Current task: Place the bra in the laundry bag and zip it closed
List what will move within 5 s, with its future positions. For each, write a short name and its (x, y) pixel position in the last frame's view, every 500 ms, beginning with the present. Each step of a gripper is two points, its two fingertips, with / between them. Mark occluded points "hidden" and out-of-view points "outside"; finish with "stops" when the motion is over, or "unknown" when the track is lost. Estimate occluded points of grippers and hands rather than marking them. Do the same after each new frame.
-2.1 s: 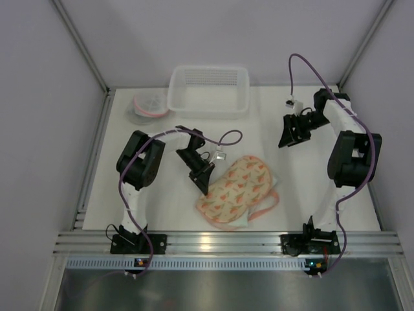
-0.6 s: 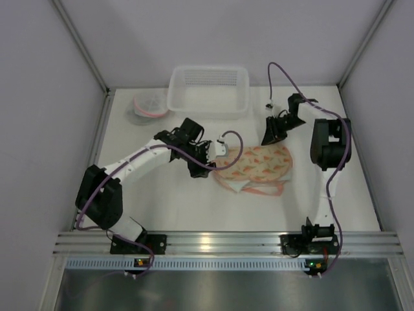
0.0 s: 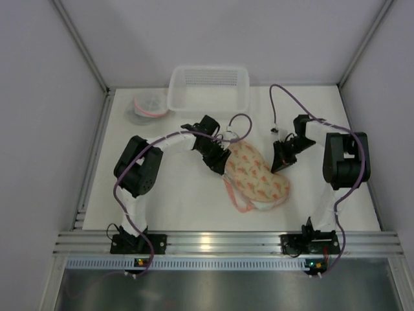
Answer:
floral laundry bag with pink trim: (256, 176) (248, 171) (243, 168) (243, 168) (243, 168) (240, 167) (238, 166) (236, 165) (235, 164) (233, 164) (228, 163)
robot's left gripper: (219, 169)/(223, 173) (209, 145)/(218, 150) (216, 154)/(225, 159) (215, 159)/(225, 162) (222, 166)/(226, 167) (217, 166)/(217, 166) (218, 166)/(218, 166) (219, 166)/(219, 166) (200, 148)/(209, 157) (230, 176)/(228, 189) (247, 182)/(244, 194)
robot's right gripper: (271, 172)/(272, 172) (259, 176)/(260, 176) (268, 127)/(286, 119) (270, 133)/(289, 122) (269, 155)/(286, 154) (268, 163)/(281, 167) (260, 174)/(264, 178) (251, 178)/(251, 178) (253, 168)/(253, 168) (246, 171)/(246, 171) (244, 170)/(244, 171)

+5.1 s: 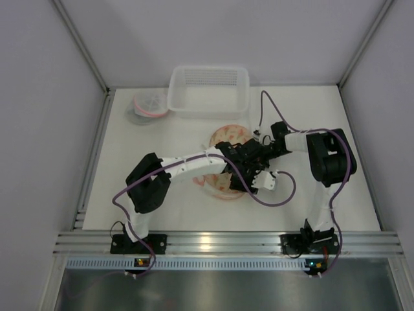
robot's left gripper: (247, 181)/(243, 192) (253, 182)/(249, 193) (252, 181)/(250, 190) (246, 189)/(246, 189) (241, 199)/(241, 199) (249, 196)/(249, 196) (258, 188)/(258, 188) (250, 195)/(250, 195) (252, 193)/(252, 193) (255, 189)/(255, 189) (253, 186)/(253, 189)
robot's right gripper: (242, 171)/(242, 171) (241, 170)/(241, 170) (241, 171)/(241, 171) (241, 169)/(241, 169) (244, 166)/(244, 166) (248, 163)/(257, 168) (252, 179)/(257, 184) (255, 176)/(255, 176) (254, 170)/(262, 177) (258, 179)/(262, 184) (258, 180)/(258, 180)

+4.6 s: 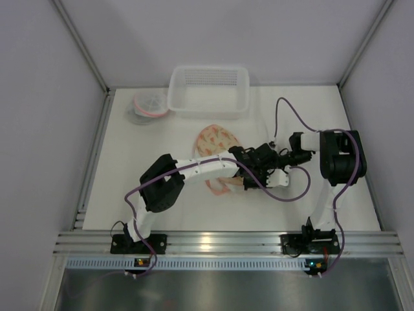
robot's left gripper: (256, 188)/(256, 188) (249, 184)/(249, 187) (230, 172)/(231, 190) (238, 164)/(239, 182) (237, 163)/(239, 180) (238, 160)/(242, 177) (231, 168)/(233, 183) (230, 171)/(231, 183) (238, 169)/(240, 181) (236, 169)/(237, 184) (230, 181)/(228, 194)

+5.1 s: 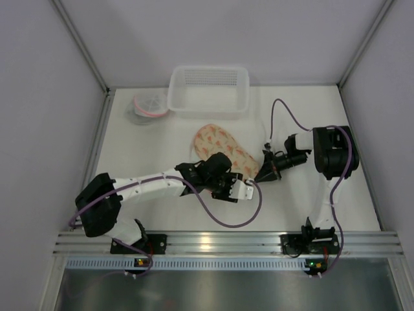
floral laundry bag with pink trim: (223, 155) (222, 155) (221, 156) (220, 156) (220, 156) (218, 160) (218, 163) (223, 164) (224, 167) (224, 174) (227, 176)
robot's left gripper: (233, 184)/(231, 196) (257, 180)/(251, 191) (249, 191)/(242, 199) (251, 188)/(243, 195) (246, 192)/(242, 195) (241, 198)/(241, 198) (236, 201)/(236, 201) (252, 188)/(252, 188) (255, 190)/(255, 190) (245, 198)/(245, 198) (234, 200)/(234, 200)
robot's right gripper: (254, 181)/(254, 181) (254, 181)/(254, 181) (252, 182)/(252, 182) (252, 182)/(252, 182) (252, 182)/(252, 182) (253, 180)/(253, 180) (257, 174)/(257, 174) (258, 166)/(264, 176) (258, 174)/(258, 174) (262, 170)/(262, 170) (264, 168)/(264, 168)

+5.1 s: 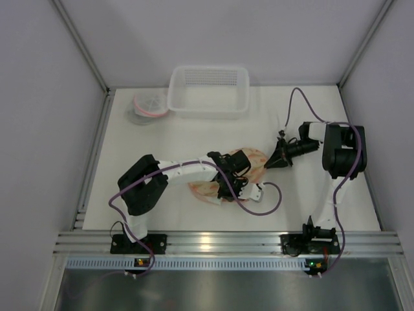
floral laundry bag with pink trim: (228, 176) (225, 176) (224, 176) (224, 176) (223, 174) (220, 162) (221, 160) (222, 160) (223, 161) (224, 162) (227, 163)
robot's left gripper: (231, 202)/(231, 202) (243, 185)/(241, 194) (217, 154)/(221, 162) (204, 155)/(209, 161) (209, 160)/(209, 160) (203, 149)/(203, 149) (208, 157)/(208, 157) (208, 160)/(208, 160) (194, 143)/(205, 149) (219, 162)/(225, 183) (225, 164)/(230, 186)
robot's right gripper: (265, 167)/(265, 167) (269, 155)/(275, 164) (269, 167)/(277, 176) (268, 167)/(278, 175) (266, 168)/(276, 175) (253, 162)/(262, 169) (240, 168)/(248, 175) (236, 166)/(241, 169) (235, 164)/(235, 164) stops

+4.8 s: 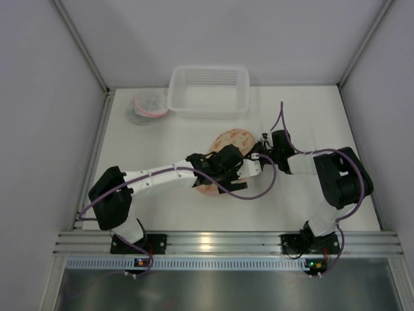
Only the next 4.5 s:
robot's left gripper: (225, 162)/(230, 184) (218, 161)/(225, 182) (214, 155)/(222, 175) (223, 158)/(228, 176) (222, 168)/(229, 189) (227, 174)/(229, 194) (244, 185)/(240, 198) (247, 180)/(242, 191) (239, 180)/(235, 187) (237, 184)/(237, 184)

